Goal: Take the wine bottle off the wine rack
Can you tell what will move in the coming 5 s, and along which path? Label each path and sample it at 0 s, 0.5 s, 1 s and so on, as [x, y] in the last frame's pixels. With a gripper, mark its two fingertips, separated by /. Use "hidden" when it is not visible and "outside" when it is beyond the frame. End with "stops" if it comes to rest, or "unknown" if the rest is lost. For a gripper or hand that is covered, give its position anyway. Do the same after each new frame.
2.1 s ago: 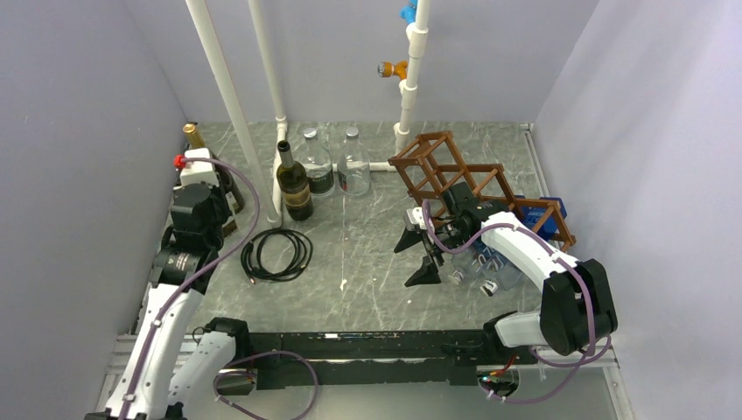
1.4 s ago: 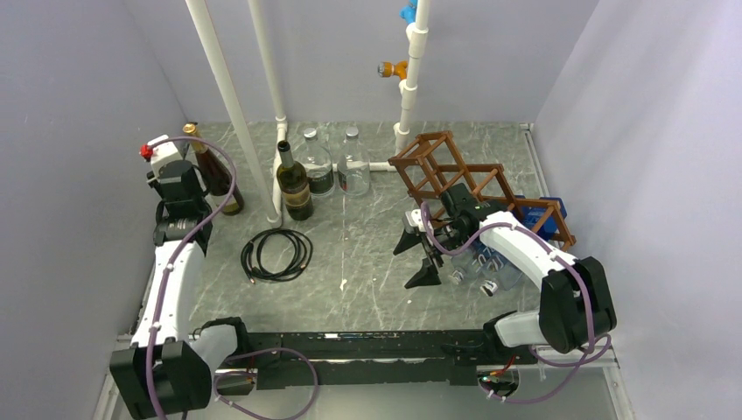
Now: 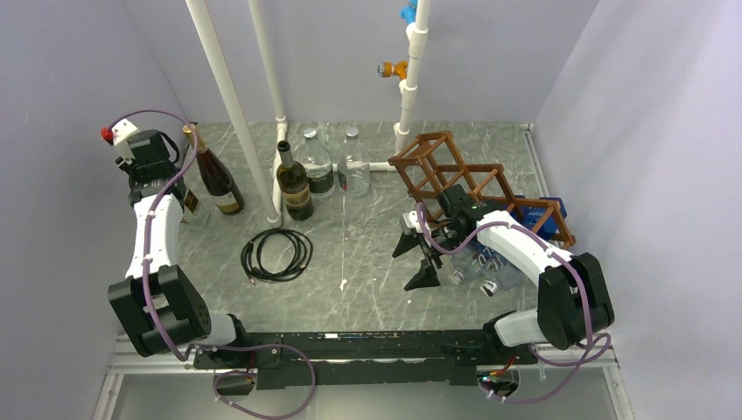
robot's left gripper: [147, 177]/[157, 169] [132, 168]/[154, 149] [126, 178]/[152, 148] [134, 196]/[153, 159] [167, 219]/[188, 184] [210, 214]/[240, 192] [260, 206]/[287, 210] [306, 219]/[325, 237] [306, 234]/[328, 255] [298, 233]/[322, 255] [308, 236]/[329, 258]
robot's right gripper: [405, 288]/[393, 257] [405, 288]/[393, 257] [405, 288]/[394, 256] [405, 288]/[394, 256] [406, 287]/[395, 255] [407, 286]/[396, 254] [408, 286]/[398, 253] [411, 283]/[401, 248] [424, 280]/[415, 243] [447, 286]/[437, 248] [454, 280]/[454, 240]

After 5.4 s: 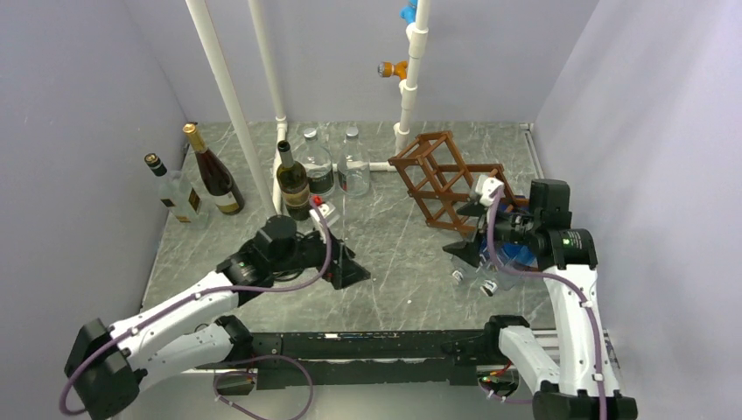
blue square glass bottle: [493, 238] [493, 238] [493, 238] [493, 238] [493, 238] [493, 238] [493, 238] [488, 242] [480, 248] [468, 255] [459, 258]
robot's left gripper: [353, 254]/[369, 273] [405, 256]/[423, 270] [432, 250]/[451, 262] [450, 248]/[469, 258] [463, 258]/[481, 264] [467, 262]/[485, 268] [470, 260]/[484, 264] [463, 263]/[477, 267] [453, 270]/[468, 274] [439, 277]/[454, 283] [432, 278]/[447, 284]
robot's right gripper: [443, 247]/[456, 212] [449, 236]/[459, 203] stops

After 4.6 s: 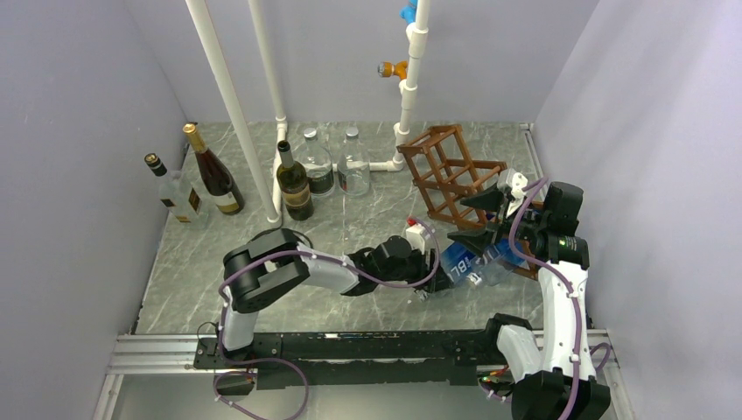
blue square glass bottle: [465, 256] [458, 259] [451, 259] [442, 260] [427, 260] [405, 258] [398, 263] [391, 271] [394, 272] stops
robot's left gripper: [437, 277]/[452, 283] [431, 279]/[446, 285] [426, 280]/[440, 285] [416, 279]/[430, 286] [402, 279]/[416, 290] [372, 274]/[387, 286] [359, 275]/[371, 291] [349, 274]/[358, 295] [351, 276]/[358, 297] [353, 276]/[361, 296] [357, 275]/[365, 296]
robot's right gripper: [449, 233]/[461, 201] [448, 234]/[460, 202] [448, 234]/[460, 203] [448, 235]/[460, 203] [448, 236]/[459, 204] [447, 237]/[459, 205] [438, 252]/[444, 218] [424, 276]/[413, 241] [408, 279]/[397, 246] [402, 286]/[391, 256] [400, 289]/[389, 261]

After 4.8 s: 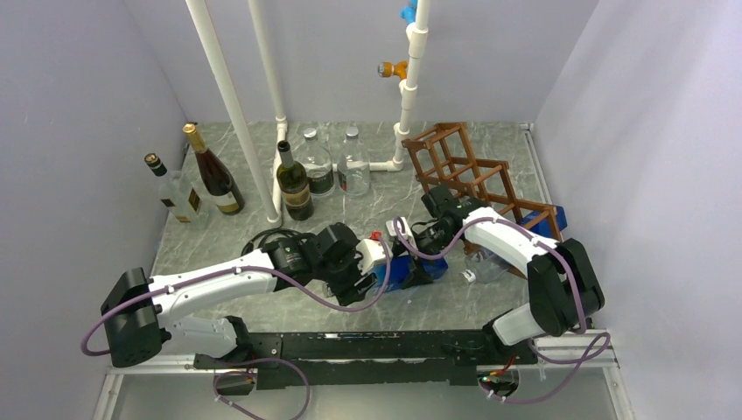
blue square glass bottle: [398, 273] [398, 273] [398, 273] [397, 273] [396, 273] [395, 272] [397, 260] [397, 252] stops
robot's left gripper: [355, 276]/[363, 297] [357, 275]/[365, 295] [356, 275]/[365, 295] [360, 265]/[371, 288] [358, 246]/[376, 277] [334, 236]/[357, 264] [331, 233]/[355, 250] [326, 232]/[351, 227] [321, 245]/[345, 232] [341, 249]/[363, 233] [350, 246]/[370, 227]
robot's right gripper: [400, 288]/[390, 259] [399, 288]/[389, 264] [398, 288]/[389, 267] [399, 289]/[389, 269] [400, 291]/[391, 271] [401, 286]/[393, 267] [399, 274]/[394, 254] [398, 269]/[395, 250] stops

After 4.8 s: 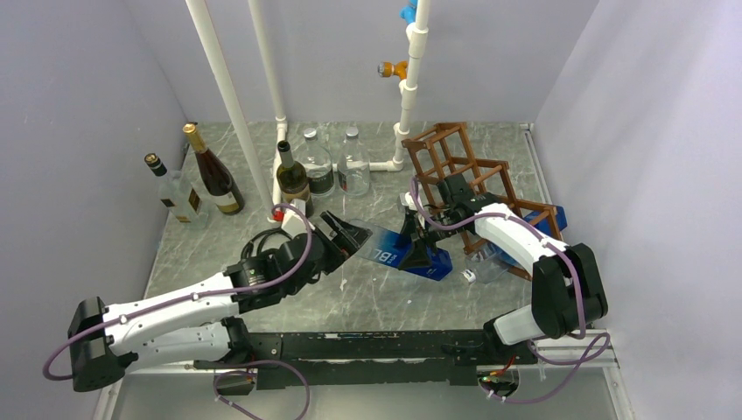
blue square glass bottle: [397, 248] [397, 248] [397, 248] [396, 243] [393, 248] [383, 253] [361, 240] [340, 221] [336, 207] [332, 193] [332, 186]
robot's left gripper: [348, 249]/[369, 231] [352, 242]/[370, 223] [352, 238]/[366, 223] [355, 232]/[369, 220] [355, 230]/[373, 223] [352, 225]/[372, 224] [341, 206]/[364, 213] [327, 181]/[349, 190] [326, 165]/[347, 174] [318, 154]/[339, 162] [320, 149]/[340, 156]
robot's right gripper: [397, 266]/[394, 247] [397, 265]/[394, 246] [397, 265]/[393, 246] [398, 261]/[394, 241] [397, 271]/[391, 245] [402, 278]/[391, 248] [406, 283]/[394, 251] stops

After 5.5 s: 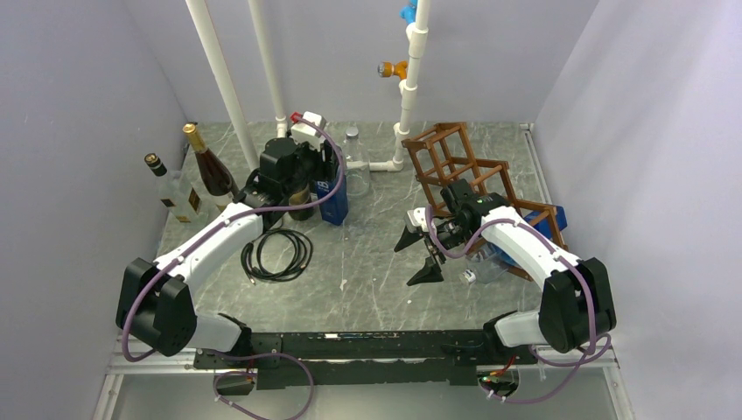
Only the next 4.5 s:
robot's left gripper: [320, 149]/[340, 156] [317, 138]/[342, 145] [313, 123]/[342, 132] [308, 123]/[341, 137] [310, 146]/[338, 171] [313, 183]/[337, 207] [316, 191]/[339, 217] [322, 196]/[342, 221] stops
robot's right gripper: [407, 283]/[395, 251] [407, 283]/[395, 251] [408, 283]/[395, 251] [411, 287]/[398, 255] [423, 283]/[411, 245] [442, 275]/[438, 234] [453, 275]/[454, 233] [464, 286]/[461, 244] [477, 285]/[468, 244] [493, 291]/[479, 253]

